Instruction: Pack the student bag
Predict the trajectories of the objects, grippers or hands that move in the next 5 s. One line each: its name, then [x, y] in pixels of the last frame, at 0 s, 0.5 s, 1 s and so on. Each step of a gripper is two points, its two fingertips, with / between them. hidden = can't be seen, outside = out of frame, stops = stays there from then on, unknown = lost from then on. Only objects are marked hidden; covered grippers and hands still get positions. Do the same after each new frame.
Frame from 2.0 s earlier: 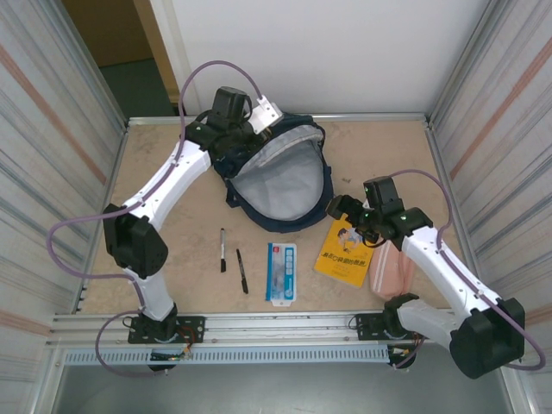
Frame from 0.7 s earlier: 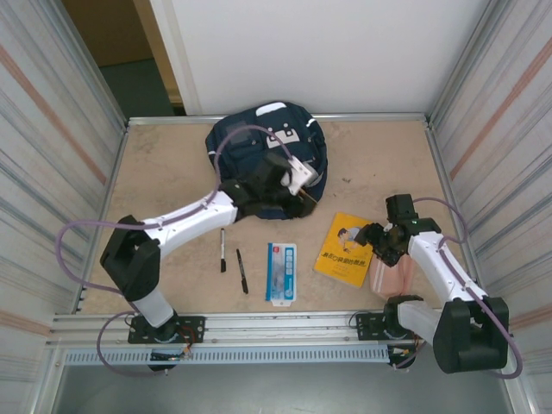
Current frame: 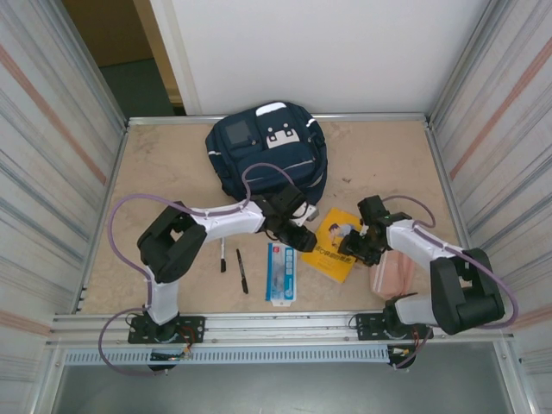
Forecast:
yellow book: [334, 244] [328, 240] [322, 236] [320, 235] [315, 233] [293, 190] [263, 161] [262, 166] [260, 171] [282, 178] [319, 185]
robot's left gripper: [291, 235]/[302, 242] [282, 228]/[294, 233] [286, 230]/[301, 233] [287, 230]/[298, 232] [290, 228]/[293, 229] [265, 193]/[267, 193] [239, 167]/[241, 165] [232, 174]/[233, 171] [228, 183]/[231, 177] [221, 188]/[236, 181] [224, 182]/[240, 177]
robot's right gripper: [343, 253]/[356, 259] [333, 242]/[349, 249] [338, 248]/[342, 250] [334, 247]/[337, 249] [329, 241]/[342, 244] [323, 201]/[348, 208] [284, 181]/[297, 202] [273, 174]/[277, 191] [274, 175]/[275, 178] [301, 170]/[303, 172] [344, 188]/[345, 190]

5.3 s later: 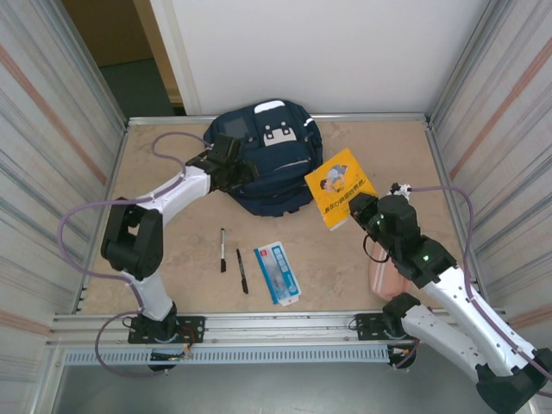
navy blue backpack: [265, 157] [265, 157] [267, 155] [270, 155] [273, 160] [272, 162] [264, 160] [264, 161] [269, 166] [278, 174] [277, 174]
yellow book: [342, 189] [341, 190] [330, 195] [296, 218] [302, 200] [302, 185] [294, 182] [290, 184] [289, 188] [282, 179] [273, 167]
robot's left gripper: [222, 178]/[238, 173] [227, 187]/[239, 183] [232, 175]/[232, 175] [231, 153]/[231, 153] [238, 151]/[238, 151] [227, 166]/[255, 164] [253, 160]/[273, 178] [265, 165]/[268, 169] [271, 156]/[271, 157] [272, 129]/[273, 130] [272, 133]/[273, 134]
robot's right gripper: [355, 196]/[356, 198] [354, 196]/[355, 199] [347, 201]/[349, 203] [317, 216]/[319, 218] [322, 199]/[323, 201] [322, 184]/[323, 187] [311, 183]/[312, 186] [310, 184]/[311, 186] [308, 187]/[309, 189] [300, 183]/[302, 186] [290, 173]/[291, 176]

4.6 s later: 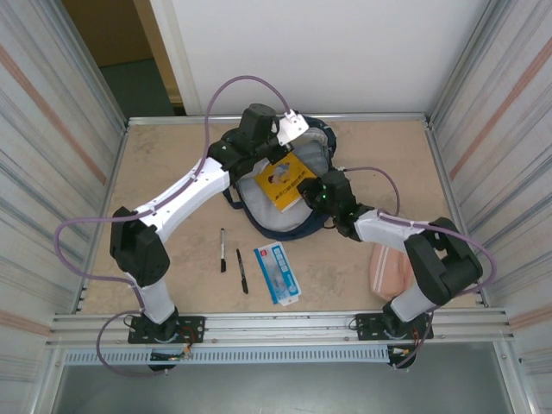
yellow book: [281, 178] [271, 164] [273, 160] [273, 156] [268, 154] [270, 158] [273, 160] hidden hidden hidden hidden
robot's left gripper: [272, 128]/[273, 129] [272, 134]/[272, 134] [265, 131]/[266, 132] [271, 136]/[272, 137] [273, 140]/[274, 141] [270, 141]/[271, 142] [273, 153]/[274, 154] [286, 177]/[291, 183] [218, 160]/[241, 166] [193, 185]/[212, 181] [210, 179]/[222, 176]
robot's right gripper: [300, 183]/[302, 185] [290, 173]/[290, 176] [293, 171]/[294, 173] [291, 163]/[292, 166] [283, 164]/[284, 170] [290, 162]/[293, 177] [300, 169]/[308, 186] [341, 185]/[355, 202] [320, 198]/[340, 208] [284, 220]/[304, 225] [286, 219]/[303, 224]

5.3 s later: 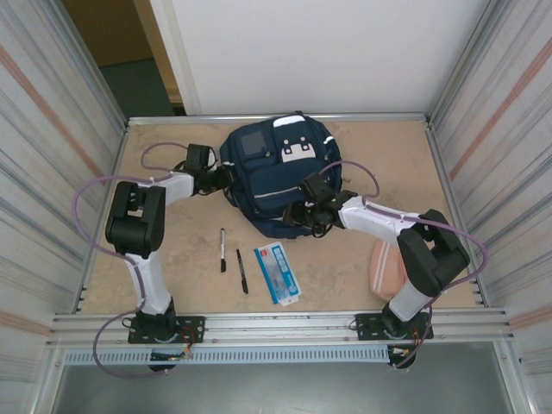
robot's left gripper: [217, 180]/[219, 180] [226, 190]/[227, 189] [207, 181]/[221, 174] [219, 186]/[230, 180] [225, 189]/[225, 189] [236, 195]/[236, 195] [238, 197]/[238, 197] [243, 195]/[243, 195] [247, 197]/[248, 197] [249, 202]/[249, 202] [249, 202]/[249, 202]
robot's right gripper: [288, 217]/[304, 223] [315, 204]/[318, 205] [330, 198]/[330, 198] [329, 200]/[329, 200] [332, 198]/[332, 198] [336, 183]/[337, 183] [343, 176]/[351, 177] [268, 232]/[277, 225] [261, 216]/[272, 211] [274, 212]/[274, 212] [272, 223]/[281, 221]

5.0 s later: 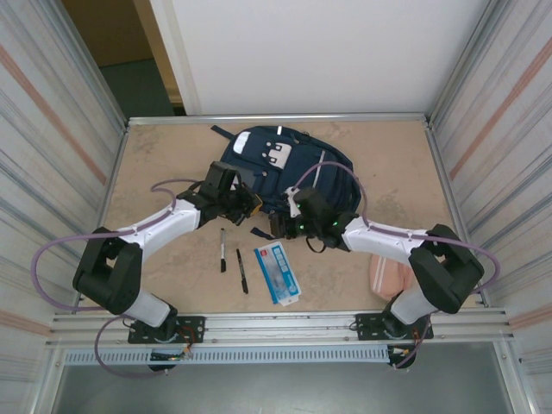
robot's left gripper: [249, 202]/[249, 202] [251, 205]/[251, 205] [251, 204]/[251, 204] [247, 204]/[247, 204] [240, 201]/[240, 201] [235, 216]/[246, 207] [234, 213]/[244, 205] [240, 211]/[242, 210] stops
robot's right gripper: [271, 224]/[280, 222] [270, 210]/[283, 210] [279, 211]/[281, 212] [288, 212]/[288, 212] [294, 221]/[294, 221] [283, 234]/[289, 234] [281, 235]/[293, 235] [279, 228]/[287, 227] [281, 223]/[287, 222] stops

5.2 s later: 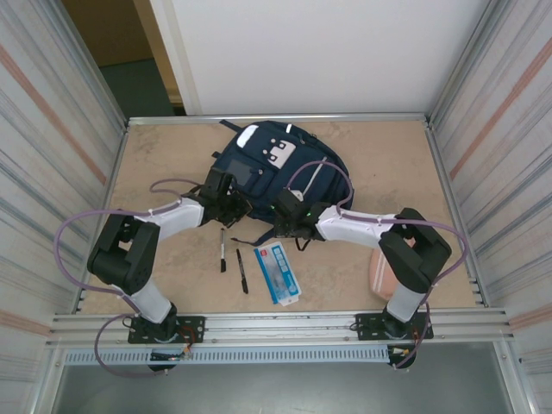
navy blue backpack: [282, 173] [278, 174] [275, 175] [270, 176] [268, 176] [269, 172] [271, 171] [273, 170] [274, 170] [274, 170] [282, 166]
robot's left gripper: [235, 208]/[236, 207] [224, 196]/[224, 196] [202, 184]/[213, 175] [217, 215]/[231, 206] [231, 214]/[233, 212] [225, 204]/[225, 204] [207, 165]/[215, 160] [208, 208]/[222, 199] [219, 212]/[220, 211] [214, 207]/[214, 207] [205, 179]/[215, 174]
robot's right gripper: [284, 224]/[284, 224] [299, 228]/[299, 228] [284, 230]/[284, 230] [263, 231]/[263, 231] [258, 231]/[258, 231] [290, 226]/[291, 226] [271, 218]/[271, 218] [250, 219]/[250, 219] [245, 221]/[245, 221] [278, 220]/[278, 220] [272, 213]/[272, 213]

